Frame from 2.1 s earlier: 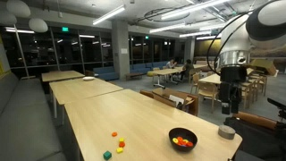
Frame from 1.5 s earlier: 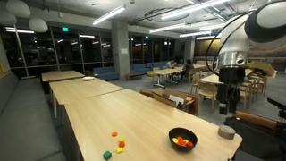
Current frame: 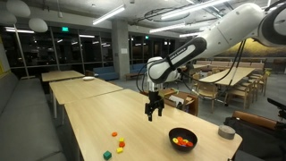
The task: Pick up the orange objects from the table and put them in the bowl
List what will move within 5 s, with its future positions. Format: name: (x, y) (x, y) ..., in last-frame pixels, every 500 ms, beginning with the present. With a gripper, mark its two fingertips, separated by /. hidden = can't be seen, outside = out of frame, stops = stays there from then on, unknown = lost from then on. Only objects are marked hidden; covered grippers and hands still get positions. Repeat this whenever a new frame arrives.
gripper: (160, 116)/(151, 121) (142, 122)/(132, 127) (136, 130)/(125, 134) (134, 136)/(123, 141) (129, 139)/(117, 144) (130, 141)/(118, 147) (129, 140)/(117, 146) (127, 140)/(115, 145) (128, 139)/(115, 144) (129, 140)/(117, 145) (130, 141)/(118, 146)

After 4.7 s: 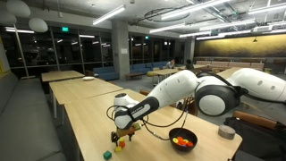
orange ring: (122, 144) (122, 144) (122, 144) (122, 144) (122, 144) (122, 144) (122, 144) (123, 144) (126, 141) (140, 130) (156, 125)
gripper: (130, 140)/(117, 145) (130, 141)/(118, 146) (130, 141)/(118, 146) (130, 141)/(118, 147) (130, 142)/(118, 147) (129, 141)/(117, 146) (128, 142)/(118, 146) (125, 142)/(120, 144) (128, 139)/(123, 141) (139, 126)/(135, 127) (159, 123)/(154, 124)

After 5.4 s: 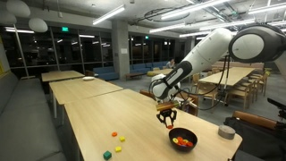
orange ring: (170, 127) (178, 136) (179, 138) stops
gripper: (173, 126)/(168, 128) (181, 129)/(175, 131) (181, 125)/(168, 128) (162, 121)/(150, 122) (146, 123)/(134, 125) (135, 125)/(124, 129) (126, 128)/(116, 133) (123, 127)/(113, 132) (124, 127)/(115, 132) (122, 127)/(113, 133) (121, 131)/(112, 136)

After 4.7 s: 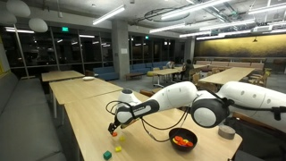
orange ring: (114, 134) (114, 134) (114, 134) (114, 134) (114, 134) (114, 134) (114, 134) (114, 134) (114, 134) (116, 132) (120, 125)
gripper: (121, 128)/(112, 134) (121, 132)/(112, 138) (120, 132)/(111, 138) (119, 131)/(110, 137) (119, 131)/(110, 137) (118, 131)/(110, 137) (119, 131)/(110, 138) (118, 131)/(110, 138) (117, 131)/(111, 137) stops

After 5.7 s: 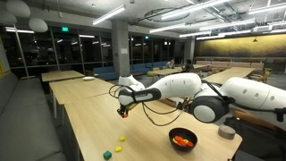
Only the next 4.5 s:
orange ring: (125, 116) (140, 114) (156, 117) (169, 121) (179, 124) (185, 133) (188, 140) stops
gripper: (127, 114)/(123, 117) (142, 113)/(139, 115) (158, 116)/(154, 119) (172, 121)/(169, 124) (181, 124)/(178, 127) (185, 123)/(180, 128) (183, 114)/(176, 120) (187, 107)/(177, 112) (196, 109)/(185, 112) (218, 116)/(208, 120)

